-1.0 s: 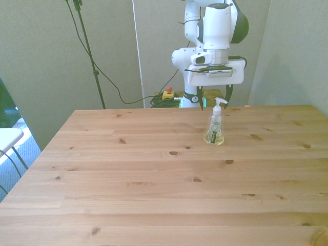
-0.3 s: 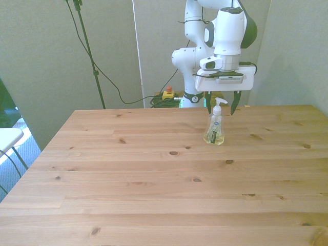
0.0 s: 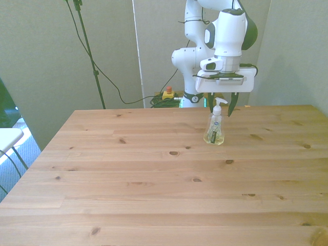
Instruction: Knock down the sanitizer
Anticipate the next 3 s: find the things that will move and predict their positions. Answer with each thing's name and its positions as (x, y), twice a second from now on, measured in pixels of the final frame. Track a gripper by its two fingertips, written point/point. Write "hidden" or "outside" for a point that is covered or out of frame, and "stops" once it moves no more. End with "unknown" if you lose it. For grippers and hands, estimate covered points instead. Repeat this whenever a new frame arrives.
clear sanitizer pump bottle: (215, 126) (215, 126) (214, 130) (207, 162) stops
robot gripper: (212, 116)/(229, 117) (214, 121)/(224, 122) (218, 124)/(219, 125) (204, 135)/(206, 135) (199, 139)/(203, 139) (202, 138)/(211, 139) (206, 137)/(219, 138)

